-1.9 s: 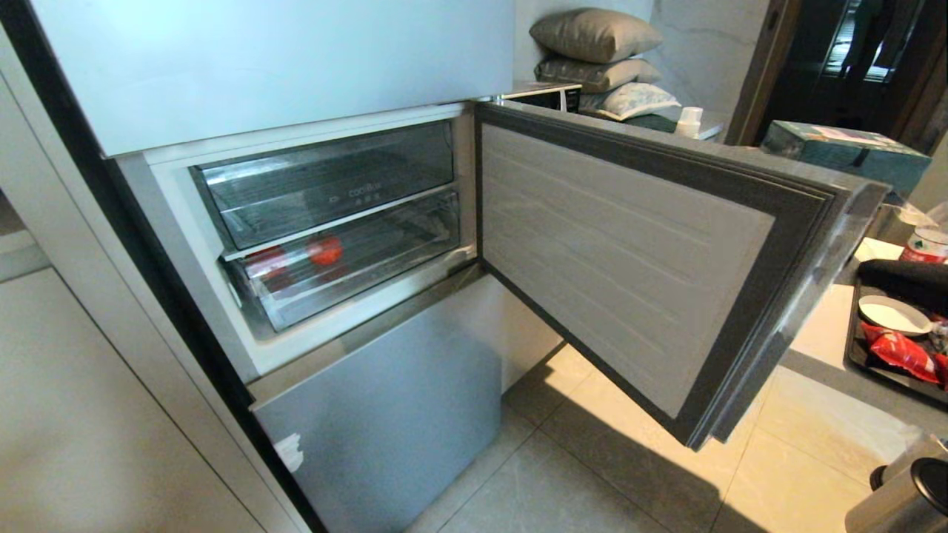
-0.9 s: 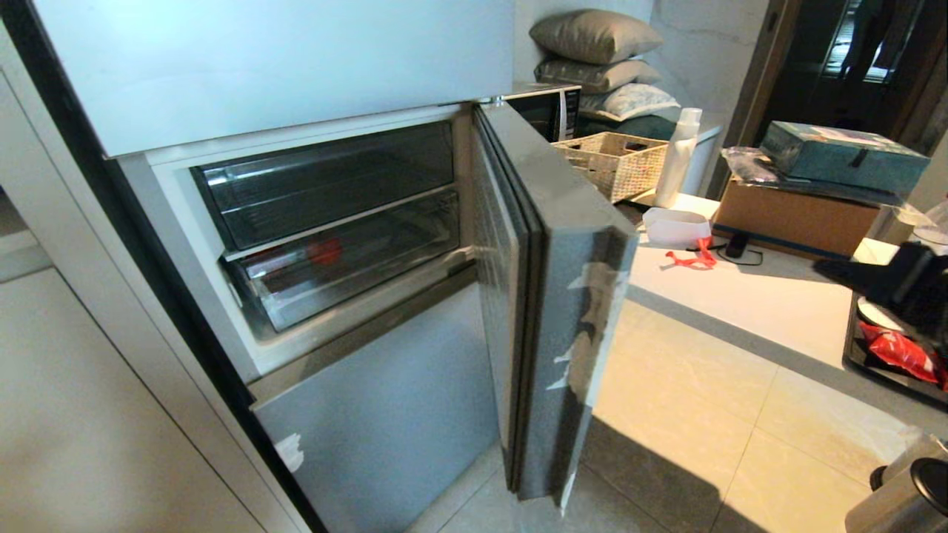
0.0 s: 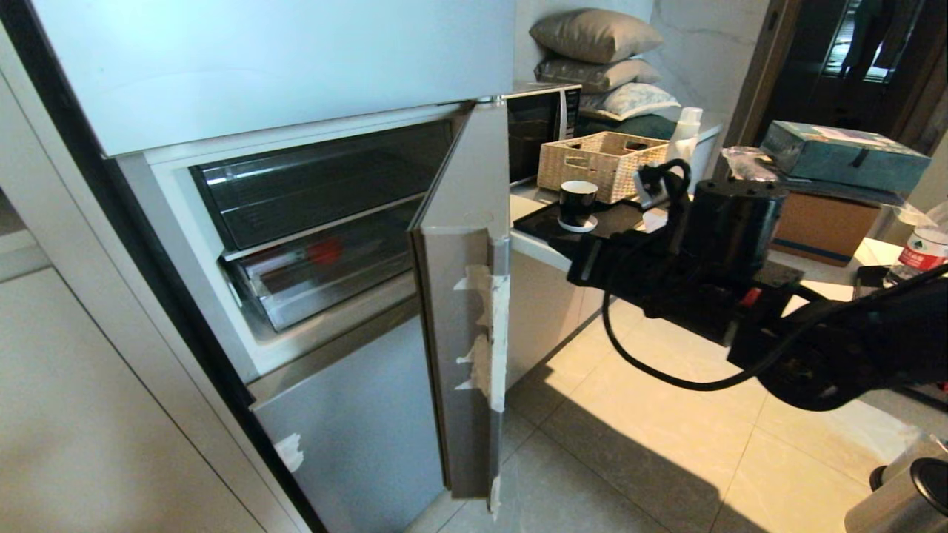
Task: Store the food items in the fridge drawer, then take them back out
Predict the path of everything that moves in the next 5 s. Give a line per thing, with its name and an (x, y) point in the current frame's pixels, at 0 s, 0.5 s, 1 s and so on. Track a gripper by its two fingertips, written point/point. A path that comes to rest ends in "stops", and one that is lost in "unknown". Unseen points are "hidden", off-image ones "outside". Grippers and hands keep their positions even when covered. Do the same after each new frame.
silver fridge door: (465, 287) (378, 268) (348, 256) (343, 253) (342, 253) (342, 253) (342, 253) (342, 253) (342, 253) (329, 235) (329, 235)
robot's left gripper: outside outside outside outside outside outside (9, 471)/(11, 474) (252, 355)/(254, 356) (260, 275)/(263, 275) (204, 235)/(207, 234) (196, 213)/(198, 212)
robot's right gripper: (547, 237)/(548, 237) (427, 218)/(428, 218) (358, 271)/(359, 271) (353, 264)/(354, 263) (350, 268)/(351, 267) (351, 276)/(352, 275) (351, 285)/(352, 284) (353, 286)/(354, 286) (355, 282)/(357, 282) (355, 271)/(356, 271) (341, 245)/(343, 245)

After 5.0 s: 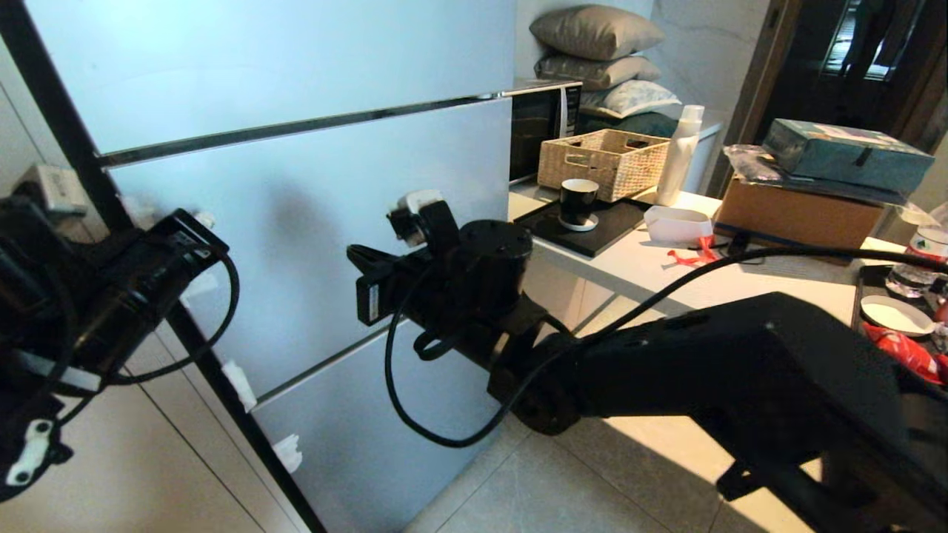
silver fridge door: (329, 235) (330, 237) (330, 238) (330, 238) (330, 238) (337, 238) (438, 230) (561, 226) (681, 230) (731, 236) (733, 237)
robot's left gripper: (196, 213)/(198, 212) outside outside outside outside outside stops
robot's right gripper: (341, 245)/(343, 245) (447, 78)/(449, 78) outside outside outside outside stops

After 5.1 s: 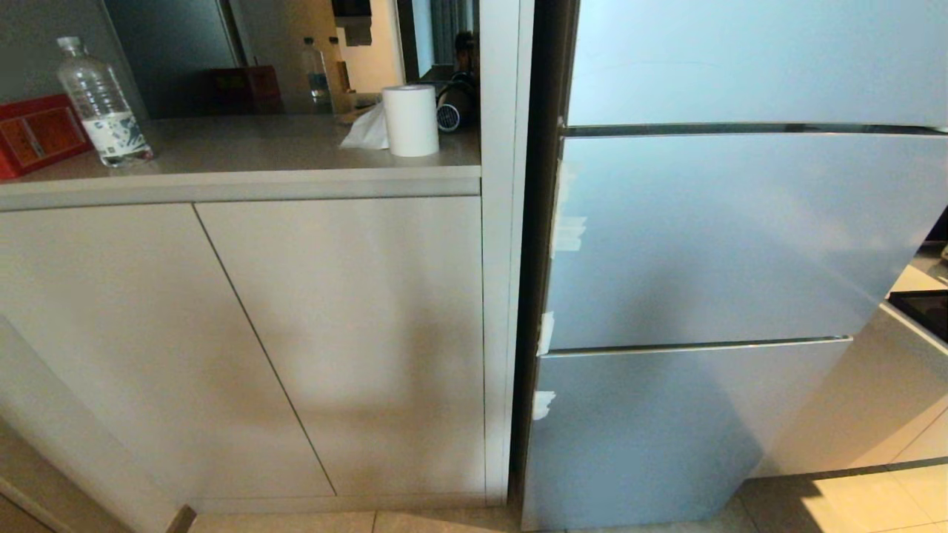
silver fridge door: (733, 237) (733, 237) (735, 237) (738, 235) (738, 231) (738, 226) (611, 216) (463, 220) (372, 227) (363, 228) (363, 228)
robot's left gripper: outside outside outside outside outside outside outside outside outside outside (141, 246)/(143, 244)

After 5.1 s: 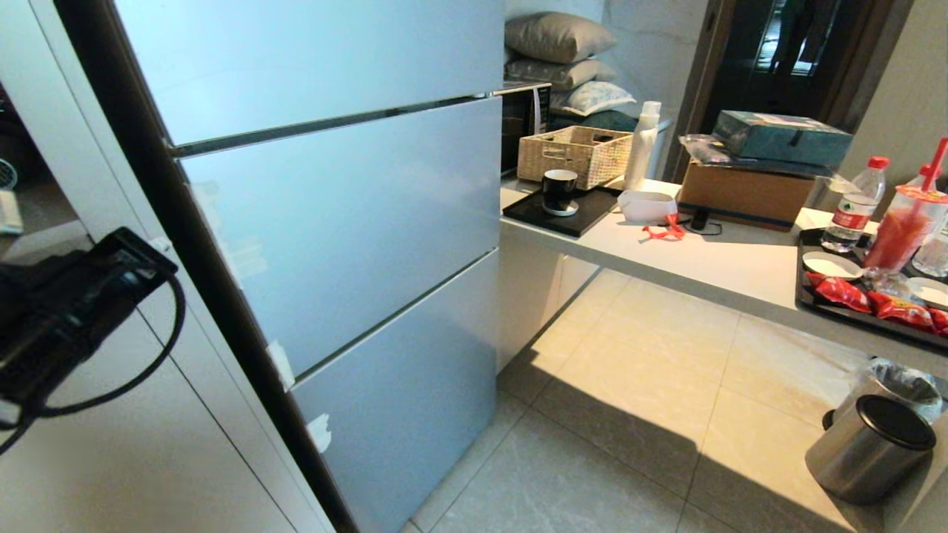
robot's left gripper: (150, 240)/(153, 238) (145, 224)/(148, 222) (182, 220)/(184, 219) (202, 222)/(203, 220) (219, 231)/(221, 229) (236, 240)/(237, 238) (252, 268)/(254, 267) (221, 289)/(223, 288) (150, 202)/(152, 201) (177, 215)/(179, 214) (209, 226)/(211, 225)

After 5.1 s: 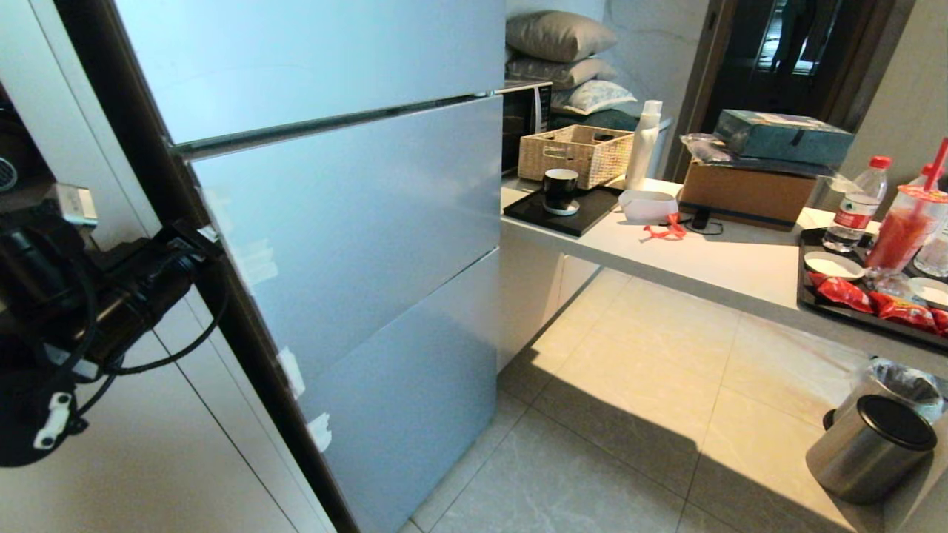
silver fridge door: (369, 232) (401, 245) (433, 258) (505, 260) (611, 238) (640, 215) (640, 207) (661, 214) (735, 227) (848, 255) (902, 264)
clear plastic drawer: hidden hidden hidden (360, 246) (360, 246) (360, 246) (360, 246) (376, 244) (444, 239) (574, 236) (707, 252)
red tomato: hidden hidden hidden (330, 243) (330, 243) (330, 243) (330, 243) (345, 240) (410, 232) (531, 227) (644, 236)
dark red fruit: hidden hidden hidden (277, 256) (277, 256) (277, 256) (277, 256) (293, 252) (363, 241) (490, 230) (602, 235)
robot's left gripper: (216, 229)/(218, 228) (242, 239)/(243, 238) (291, 271)/(292, 270) (304, 268)/(306, 267) (163, 237)/(166, 237) outside outside outside outside stops

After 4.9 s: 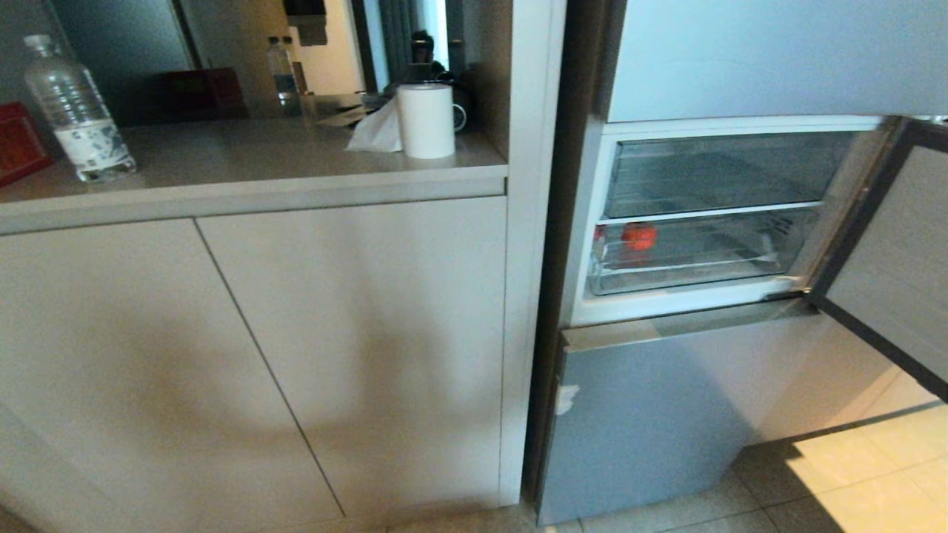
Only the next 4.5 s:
silver fridge door: (899, 259) (918, 292) (928, 307) (933, 295) (934, 292) (930, 301) stops
clear plastic drawer: (701, 250) (750, 261) (773, 266) (774, 266) (775, 266) (775, 266) (775, 266) (775, 266) (776, 268) (790, 280)
red tomato: (638, 235) (682, 242) (702, 246) (703, 246) (704, 246) (704, 246) (704, 246) (704, 246) (704, 246) (715, 256)
dark red fruit: (597, 234) (638, 239) (658, 241) (658, 241) (658, 241) (658, 241) (658, 241) (658, 241) (659, 241) (664, 248)
robot's right gripper: outside outside outside (770, 344)/(824, 347) (686, 269)/(736, 270) (658, 263)/(708, 263) (651, 256)/(700, 256) (651, 255)/(674, 255) (654, 257)/(656, 257) (666, 274)/(667, 274)

